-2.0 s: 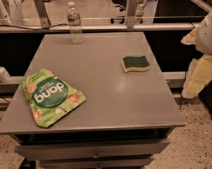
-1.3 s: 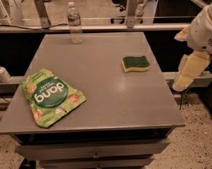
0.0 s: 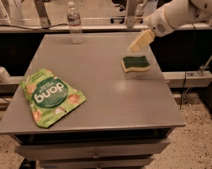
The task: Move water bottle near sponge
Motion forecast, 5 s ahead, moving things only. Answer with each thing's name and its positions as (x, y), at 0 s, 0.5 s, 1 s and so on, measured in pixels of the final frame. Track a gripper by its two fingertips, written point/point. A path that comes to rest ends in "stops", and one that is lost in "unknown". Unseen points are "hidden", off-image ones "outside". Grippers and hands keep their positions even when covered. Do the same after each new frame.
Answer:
clear plastic water bottle: (75, 24) (75, 24) (75, 24) (75, 24) (75, 24) (75, 24) (75, 24) (73, 24) (72, 24) (76, 23) (87, 20)
robot gripper with yellow fingers: (130, 50)/(144, 21) (118, 42)/(136, 17) (112, 40)/(131, 15) (103, 36)/(123, 13) (94, 34)/(113, 13) (84, 31)/(104, 13) (72, 29)/(93, 14) (67, 27)/(82, 15) (63, 24)/(72, 17) (70, 22)/(75, 17) (81, 19)/(87, 14)

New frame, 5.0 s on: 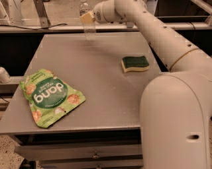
clear plastic water bottle: (87, 20) (103, 23) (119, 27) (130, 31) (133, 37) (134, 38) (135, 38) (136, 38) stops
robot gripper with yellow fingers: (81, 19)/(87, 14) (97, 23)/(102, 17) (112, 27)/(116, 20) (123, 31)/(127, 25) (127, 38)/(130, 31) (127, 39)/(131, 32) (128, 39)/(131, 32) (126, 40)/(133, 31) (123, 43)/(138, 27) (123, 44)/(143, 27) (132, 43)/(152, 28)

